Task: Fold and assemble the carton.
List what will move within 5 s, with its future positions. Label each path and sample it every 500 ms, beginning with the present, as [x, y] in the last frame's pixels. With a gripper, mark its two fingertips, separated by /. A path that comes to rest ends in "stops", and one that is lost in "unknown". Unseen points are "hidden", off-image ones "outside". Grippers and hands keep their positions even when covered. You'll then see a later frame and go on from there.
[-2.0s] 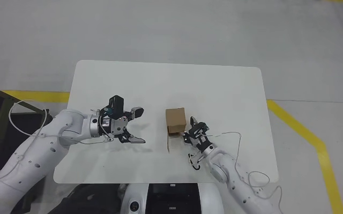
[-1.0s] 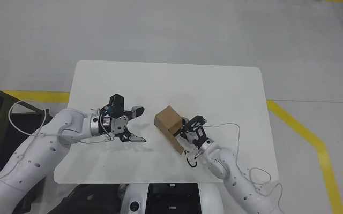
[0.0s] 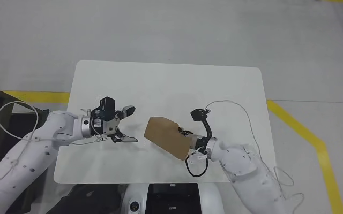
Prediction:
brown cardboard carton: [165, 136] [165, 133] [164, 130] [166, 123] [170, 112] [163, 116] [158, 119] [154, 124] [152, 130] stops
robot's left gripper: [135, 108]/[137, 143] [134, 110]/[135, 146] [132, 106]/[135, 142] [129, 105]/[131, 142] [134, 116]/[134, 152] [133, 116]/[131, 145] [132, 111]/[130, 138] [138, 105]/[137, 136] [140, 104]/[138, 133] [140, 101]/[138, 131] [146, 105]/[143, 137]
robot's right gripper: [170, 133]/[170, 133] [164, 135]/[164, 135] [163, 134]/[163, 134] [163, 132]/[163, 133] [178, 109]/[179, 109] [173, 111]/[173, 111] [171, 112]/[172, 111] [161, 116]/[162, 116] [159, 120]/[159, 120] [161, 121]/[161, 121] [158, 123]/[159, 123]

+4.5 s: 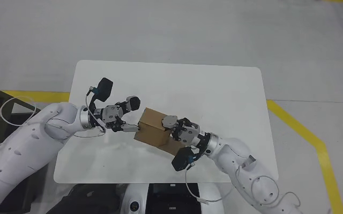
brown cardboard carton: [154, 129] [154, 130] [153, 132] [153, 131] [149, 124] [145, 115] [145, 114] [144, 113] [143, 110] [143, 107] [151, 106]
robot's left gripper: [140, 101]/[138, 131] [146, 105]/[143, 137] [149, 107]/[145, 138] [152, 112]/[148, 133] [146, 106]/[143, 126] [136, 95]/[136, 116] [136, 95]/[137, 117] [134, 93]/[135, 115] [137, 91]/[137, 115] [132, 86]/[133, 109] [139, 89]/[147, 113]
robot's right gripper: [161, 121]/[161, 121] [158, 123]/[159, 123] [157, 125]/[157, 125] [156, 124]/[156, 124] [160, 123]/[177, 99] [169, 130]/[193, 100] [172, 134]/[193, 107] [173, 135]/[186, 122] [167, 134]/[174, 131] [168, 146]/[169, 142] [172, 140]/[169, 138]

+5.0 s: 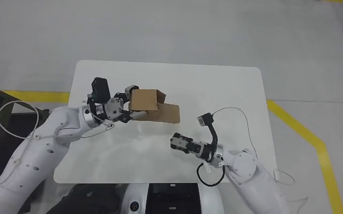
brown cardboard carton: [151, 106] [154, 113] [154, 113] [152, 109] [151, 106] [151, 107] [154, 116] [157, 119] [159, 117] stops
robot's left gripper: [139, 89]/[147, 113] [145, 97]/[152, 121] [145, 96]/[152, 121] [141, 91]/[145, 116] [142, 86]/[144, 112] [144, 91]/[144, 119] [152, 101]/[150, 128] [151, 96]/[149, 123] [152, 97]/[150, 125] [156, 100]/[154, 128] [154, 99]/[152, 127]
robot's right gripper: [172, 140]/[169, 138] [181, 137]/[176, 135] [181, 137]/[176, 135] [181, 137]/[176, 135] [182, 127]/[181, 130] [184, 119]/[183, 124] [177, 119]/[175, 124] [179, 117]/[176, 122] [174, 114]/[174, 119] [170, 115]/[174, 118] [180, 110]/[183, 115]

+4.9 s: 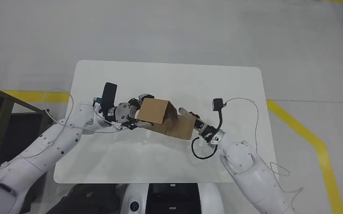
brown cardboard carton: [160, 117] [161, 121] [160, 120] [160, 119] [160, 122] [160, 123] [159, 120] [156, 113] stops
robot's left gripper: [154, 98]/[152, 126] [156, 102]/[154, 130] [153, 99]/[151, 127] [152, 101]/[150, 128] [152, 102]/[149, 129] [153, 103]/[150, 130] [155, 104]/[151, 131] [148, 95]/[146, 121] [144, 92]/[143, 119] [151, 99]/[150, 125] [152, 101]/[150, 127]
robot's right gripper: [180, 109]/[183, 114] [174, 108]/[178, 113] [174, 111]/[178, 110] [182, 110]/[188, 102] [181, 117]/[188, 96] [173, 121]/[183, 99] [168, 119]/[179, 96] [189, 101]/[202, 93] [176, 117]/[189, 111] [170, 117]/[185, 112] [175, 116]/[187, 111]

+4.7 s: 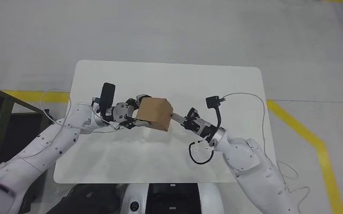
robot's left gripper: [151, 98]/[150, 125] [153, 103]/[151, 129] [153, 101]/[152, 126] [153, 100]/[153, 126] [152, 100]/[152, 125] [151, 97]/[152, 123] [150, 97]/[151, 123] [151, 97]/[153, 123] [154, 97]/[155, 123] stops
robot's right gripper: [171, 116]/[185, 111] [172, 118]/[184, 113] [166, 123]/[178, 117] [166, 120]/[178, 115] [169, 118]/[178, 113] [177, 118]/[177, 116] [177, 115]/[176, 115] [173, 117]/[173, 117] [171, 117]/[173, 116] [171, 115]/[174, 115] [173, 115]/[176, 115]

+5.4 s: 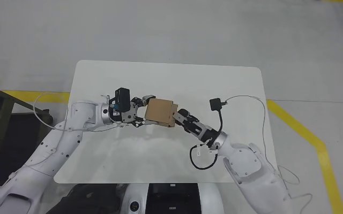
brown cardboard carton: [161, 112] [161, 111] [161, 111] [162, 111] [162, 111] [163, 111] [164, 111] [166, 110] stops
robot's left gripper: [156, 98]/[158, 124] [156, 97]/[158, 123] [157, 97]/[159, 123] [157, 96]/[159, 122] [157, 97]/[160, 123] [158, 98]/[160, 123] [158, 98]/[160, 123] [158, 101]/[160, 124] [162, 100]/[165, 118] [162, 100]/[165, 119] [153, 91]/[160, 120]
robot's right gripper: [173, 113]/[175, 113] [174, 111]/[176, 111] [168, 112]/[170, 111] [170, 115]/[172, 114] [170, 109]/[171, 109] [166, 109]/[170, 108] [171, 110]/[176, 108] [173, 108]/[179, 106] [194, 114]/[202, 109] [195, 120]/[204, 112] [195, 121]/[206, 110]

